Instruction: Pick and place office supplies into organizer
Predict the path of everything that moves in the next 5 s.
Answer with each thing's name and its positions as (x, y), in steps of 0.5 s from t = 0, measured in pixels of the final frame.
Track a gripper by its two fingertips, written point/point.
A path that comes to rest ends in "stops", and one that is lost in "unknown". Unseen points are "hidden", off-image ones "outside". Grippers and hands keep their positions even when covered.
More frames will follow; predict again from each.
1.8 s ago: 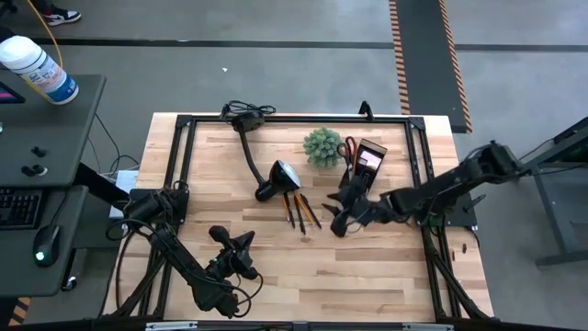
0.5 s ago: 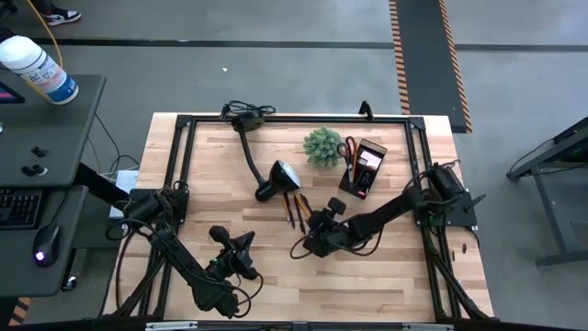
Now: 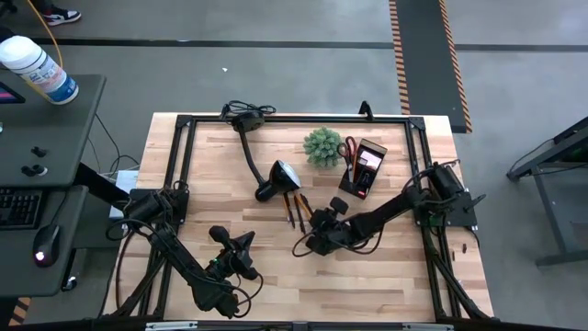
orange pencil: (304, 208) (300, 211) (314, 219) (326, 199) (353, 182) (367, 178) (359, 172) (355, 158) (358, 163) (334, 161) (338, 170)
black pen: (311, 211) (311, 218) (318, 221) (335, 219) (346, 212) stops
robot's left gripper: (254, 232)/(254, 232) (254, 232)/(254, 232) (254, 232)/(254, 232) (254, 232)/(254, 232) (254, 232)/(254, 232) (255, 232)/(255, 232) (255, 232)/(255, 232) (253, 232)/(254, 232) (254, 231)/(254, 232) (270, 226)/(270, 226) (274, 200)/(274, 200)
robot's right gripper: (309, 221)/(313, 214) (311, 219)/(312, 218) (323, 225)/(324, 224) (343, 211)/(343, 211) (378, 194)/(379, 193) (393, 191)/(394, 190) (376, 182)/(376, 182) (376, 167)/(377, 167) (380, 170)/(380, 169) (360, 168)/(360, 167) (370, 174)/(370, 173)

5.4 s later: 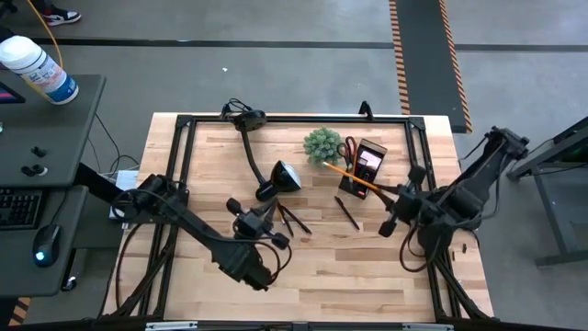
orange pencil: (352, 177) (354, 180) (359, 177) (363, 179) (355, 187) (340, 183) (329, 179) (325, 174) stops
robot's left gripper: (277, 196)/(278, 196) (283, 205)/(283, 205) (335, 236)/(335, 236) (355, 213)/(355, 213) (315, 185)/(315, 185) (317, 185)/(317, 185) (325, 179)/(326, 180) (321, 165)/(324, 182) (319, 166)/(321, 182) (316, 163)/(318, 175) (317, 166)/(317, 170)
robot's right gripper: (370, 184)/(371, 183) (368, 189)/(368, 188) (374, 184)/(374, 183) (377, 187)/(377, 186) (371, 190)/(372, 189) (350, 184)/(350, 183) (339, 179)/(339, 178) stops

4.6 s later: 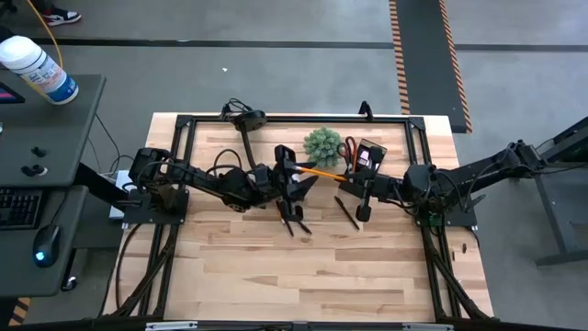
orange pencil: (322, 173) (321, 172) (321, 171) (325, 170) (336, 165) (349, 160) (354, 163) (354, 166) stops
robot's left gripper: (316, 163)/(318, 174) (317, 167)/(317, 169) (317, 165)/(317, 166) (317, 165)/(318, 166) (333, 153)/(333, 154) (354, 154)/(354, 154) (356, 162)/(357, 163) (355, 160)/(358, 167) (350, 149)/(353, 158) (324, 202)/(325, 208) (304, 216)/(305, 220)
robot's right gripper: (335, 177)/(335, 176) (335, 177)/(335, 177) (334, 181)/(335, 175) (340, 184)/(344, 172) (362, 195)/(366, 184) (366, 205)/(370, 193) (367, 206)/(370, 195) (366, 206)/(370, 194) (366, 207)/(370, 195) (360, 217)/(363, 205) (351, 233)/(355, 224)

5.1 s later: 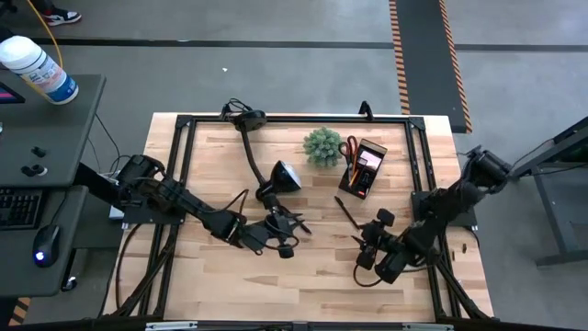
black pen: (346, 212) (346, 212) (346, 212) (343, 214) (340, 215) (339, 211) (341, 197) (337, 205) (332, 201) (329, 198) (327, 195)
robot's left gripper: (303, 215)/(305, 219) (302, 215)/(304, 219) (302, 216)/(304, 220) (302, 216)/(304, 220) (303, 216)/(304, 220) (306, 215)/(307, 219) (311, 213)/(312, 217) (317, 209)/(316, 214) (321, 203)/(321, 209) (323, 192)/(323, 201) (323, 179)/(325, 195)
robot's right gripper: (351, 235)/(355, 227) (359, 236)/(362, 229) (356, 235)/(359, 228) (353, 227)/(357, 221) (354, 223)/(355, 222) (349, 219)/(350, 218) (355, 204)/(355, 203) (347, 208)/(347, 206) (343, 202)/(343, 201) (338, 201)/(338, 199) (336, 198)/(336, 197)

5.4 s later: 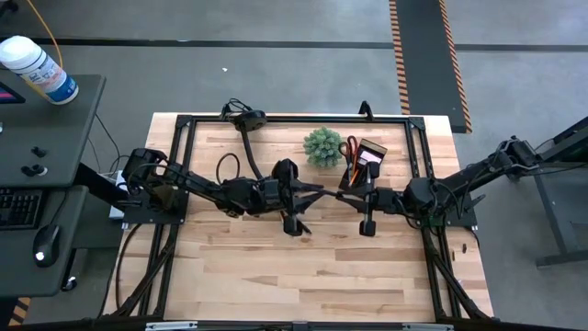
black pen: (325, 192) (325, 180) (328, 170) (347, 168) hidden hidden hidden hidden hidden (352, 172) (351, 173)
robot's left gripper: (324, 184)/(324, 189) (323, 181)/(324, 185) (326, 163)/(326, 165) (348, 160)/(348, 162) (359, 156)/(360, 158) (357, 160)/(358, 162) (358, 164)/(359, 165) (356, 162)/(360, 168) (356, 163)/(360, 171) (353, 163)/(359, 175) (354, 167)/(359, 179)
robot's right gripper: (336, 197)/(336, 195) (335, 198)/(336, 192) (352, 199)/(353, 194) (364, 205)/(366, 200) stops

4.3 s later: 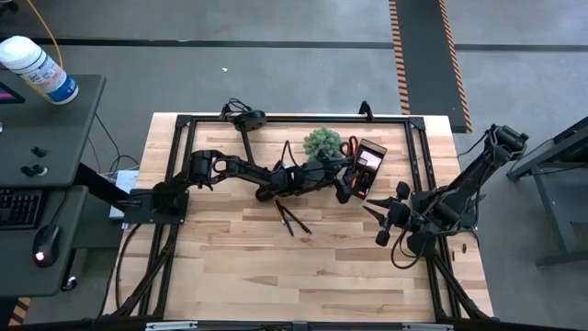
robot's left gripper: (352, 162)/(358, 172) (354, 167)/(360, 179) (356, 164)/(362, 176) (354, 164)/(359, 179) (321, 192)/(326, 206) (302, 208)/(309, 221) (294, 215)/(301, 228) stops
robot's right gripper: (363, 206)/(365, 201) (363, 206)/(365, 201) (363, 206)/(365, 201) (363, 206)/(365, 201) (355, 213)/(357, 208) (332, 232)/(334, 227) (317, 240)/(318, 236) (311, 238)/(313, 234) (306, 242)/(310, 235) (308, 246)/(312, 238) (308, 241)/(313, 233)

